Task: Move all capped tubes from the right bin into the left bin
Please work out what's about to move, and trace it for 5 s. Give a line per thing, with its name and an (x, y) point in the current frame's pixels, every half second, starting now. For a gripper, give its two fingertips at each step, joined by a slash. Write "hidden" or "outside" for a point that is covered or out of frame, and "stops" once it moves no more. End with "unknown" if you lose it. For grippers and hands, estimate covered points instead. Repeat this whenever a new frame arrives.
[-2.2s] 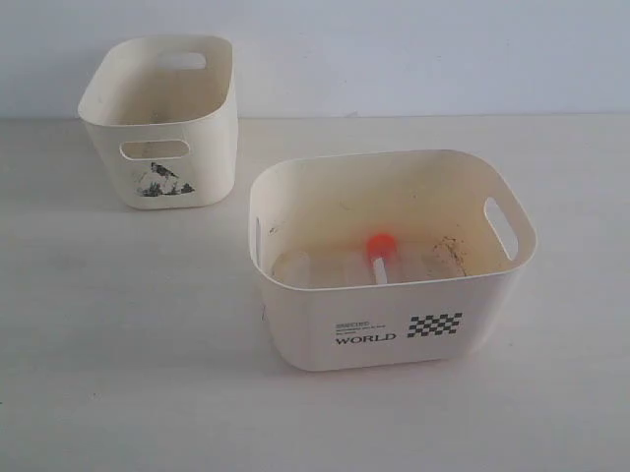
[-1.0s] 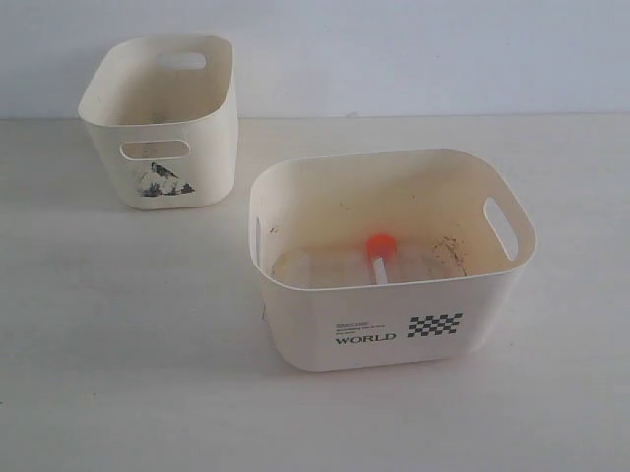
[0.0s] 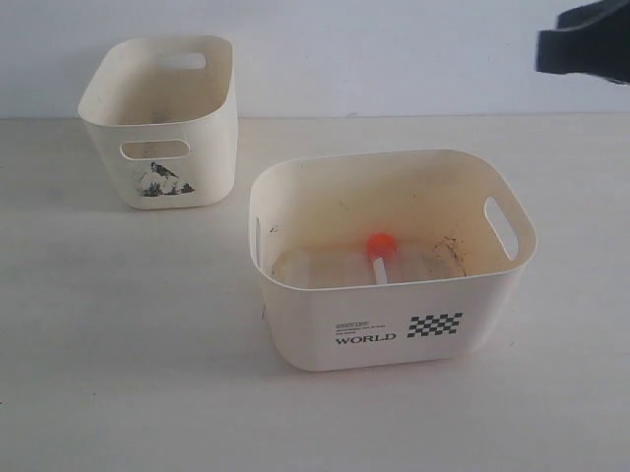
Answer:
orange-capped clear tube: (384, 266) (384, 266) (384, 266) (384, 266) (384, 266) (384, 266) (384, 266) (369, 268) (349, 271) (358, 271) (363, 271)
orange-capped clear tube: (358, 281) (358, 281) (358, 281) (358, 281) (358, 281) (358, 281) (358, 281) (343, 283) (323, 286) stops
robot's right gripper: (558, 20)/(558, 19) (406, 126)/(406, 125) (386, 159)/(386, 159) (391, 224)/(391, 224) (358, 248)/(413, 241) (353, 244)/(396, 242) (372, 259)/(413, 258) (368, 269)/(393, 267) (373, 215)/(422, 207) (377, 273)/(426, 259) (387, 291)/(434, 277)

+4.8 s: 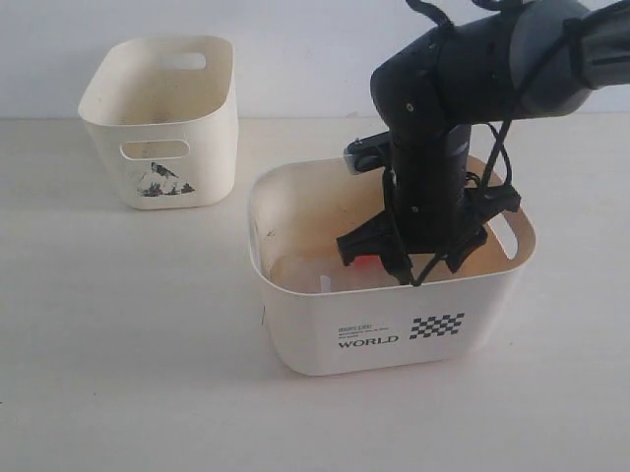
orange-capped clear tube: (368, 271) (354, 271) (345, 271) (345, 271) (345, 271) (345, 271) (345, 268) (372, 269) hidden hidden hidden
robot's right gripper: (402, 282)/(450, 266) (387, 313)/(432, 300) (400, 317)/(408, 315) (377, 207)/(377, 207) (398, 264)/(436, 252) (419, 264)/(460, 247) (430, 279)/(470, 261) (415, 285)/(456, 270) (391, 305)/(431, 292) (391, 303)/(419, 294) (395, 251)/(426, 242)

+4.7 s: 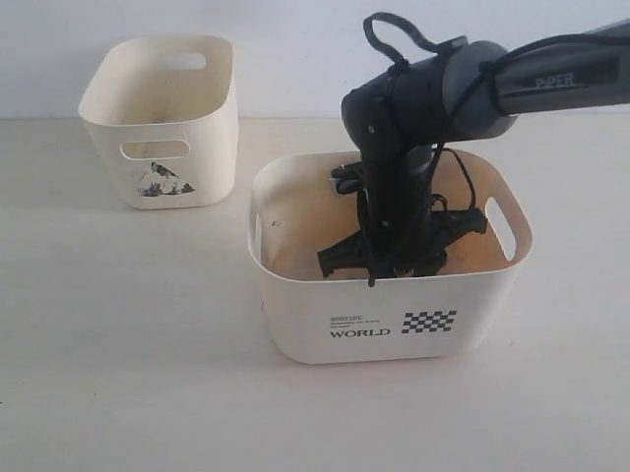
orange-capped clear tube: hidden hidden (253, 95) (191, 69) (125, 43) (128, 76) (151, 152) (151, 151) (144, 153) stops
robot's right gripper: (392, 296)/(420, 287) (394, 224)/(426, 216) (262, 145)/(294, 138) (146, 112)/(177, 105) (110, 82)/(141, 76) (101, 99)/(161, 93) (113, 92)/(115, 91) (277, 127)/(277, 127) (336, 232)/(336, 232) (317, 276)/(347, 283) (316, 286)/(370, 298)

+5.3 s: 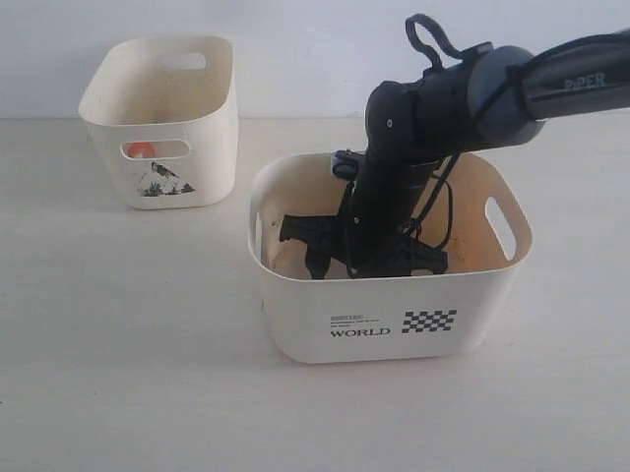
orange-capped clear tube: hidden (345, 277) (323, 166) (256, 79) (188, 99) (175, 152) stops
robot's right gripper: (317, 286)/(370, 297) (331, 293)/(361, 299) (299, 115)/(333, 120) (215, 34)/(249, 36) (144, 74)/(200, 74) (140, 78)/(192, 83) (225, 67)/(225, 67) (311, 189)/(311, 189) (325, 247)/(325, 247) (304, 271)/(305, 272) (273, 260)/(312, 280)

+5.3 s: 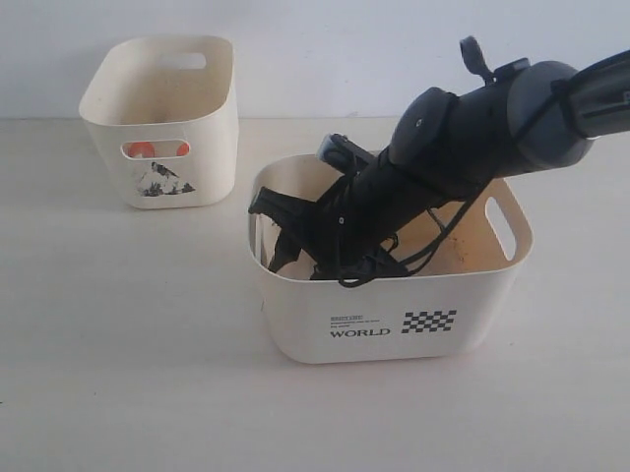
blue-capped clear tube: (294, 277) hidden hidden hidden hidden (294, 260) (273, 174) (257, 110) hidden hidden hidden
cream bin with WORLD print: (388, 256) (382, 256) (374, 256) (368, 256) stops
robot's right gripper: (273, 264)/(312, 284) (280, 290)/(318, 309) (271, 284)/(309, 304) (258, 295)/(297, 314) (267, 300)/(295, 313) (276, 267)/(306, 276) (290, 156)/(325, 163) (187, 76)/(220, 82) (99, 56)/(133, 59) (96, 71)/(151, 79) (58, 79)/(58, 79)

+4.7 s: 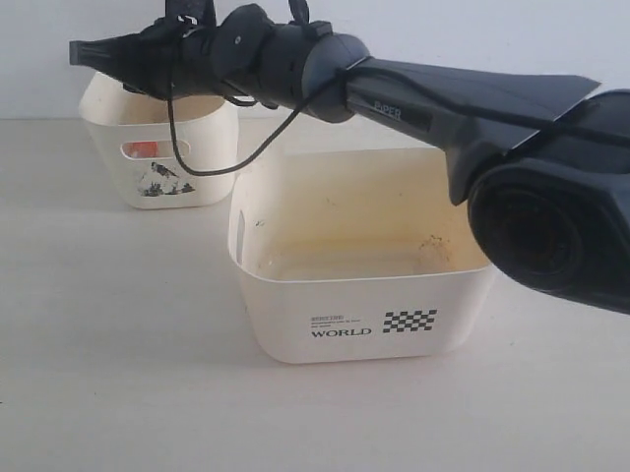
cream bin with WORLD print: (369, 256) (369, 256) (369, 256) (369, 256) (369, 256) (369, 256) (369, 256) (370, 256) (373, 255) (379, 253) (388, 280)
robot's right gripper: (107, 66)/(127, 69) (88, 93)/(88, 93) (375, 211)/(375, 211) (367, 255)/(367, 255) (388, 266)/(388, 266) (413, 265)/(413, 264) (422, 279)/(428, 274) (406, 303)/(451, 273) (426, 339)/(473, 309) (429, 336)/(476, 306) (448, 325)/(475, 308)

